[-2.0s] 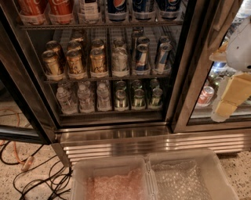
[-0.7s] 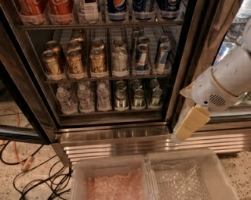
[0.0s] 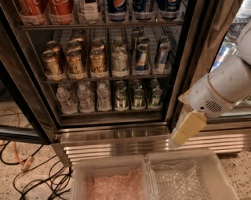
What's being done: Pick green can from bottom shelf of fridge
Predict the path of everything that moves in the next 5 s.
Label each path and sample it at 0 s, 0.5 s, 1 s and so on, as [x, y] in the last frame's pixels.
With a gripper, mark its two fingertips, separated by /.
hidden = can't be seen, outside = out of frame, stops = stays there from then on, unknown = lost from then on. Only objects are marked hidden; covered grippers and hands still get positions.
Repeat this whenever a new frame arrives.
robot gripper: [171, 146]/[179, 98] [154, 155]/[167, 113] [138, 160]/[156, 124] [131, 159]/[150, 125] [125, 158]/[145, 127] [118, 158]/[139, 130] [111, 161]/[132, 135] [104, 156]/[127, 132] [100, 150]/[124, 127] [99, 144]/[124, 123] [99, 139]/[125, 120]

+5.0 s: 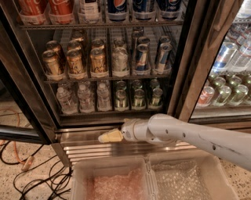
robot gripper: [99, 139]/[125, 120] [100, 132]/[128, 113] [101, 127]/[131, 110] [101, 125]/[131, 110] [100, 123]/[131, 108] [100, 121]/[132, 108] [101, 118]/[133, 110] [102, 115]/[135, 108] [102, 114]/[134, 108] [103, 113]/[132, 107] [108, 110]/[129, 107]

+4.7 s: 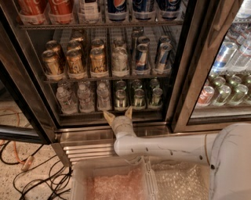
robot gripper: [104, 112]/[131, 107] [110, 109]/[128, 107] [112, 107]/[126, 105] [112, 105]/[125, 103] [113, 102]/[126, 101] [113, 100]/[127, 99] [114, 100]/[128, 99] [114, 100]/[129, 99] [115, 99]/[130, 98] stops

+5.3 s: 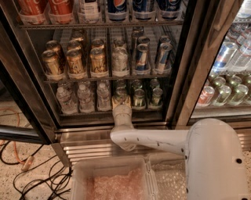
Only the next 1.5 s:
robot gripper: [114, 97]/[129, 96] [112, 95]/[128, 93] [113, 94]/[129, 93] [117, 96]/[134, 94]

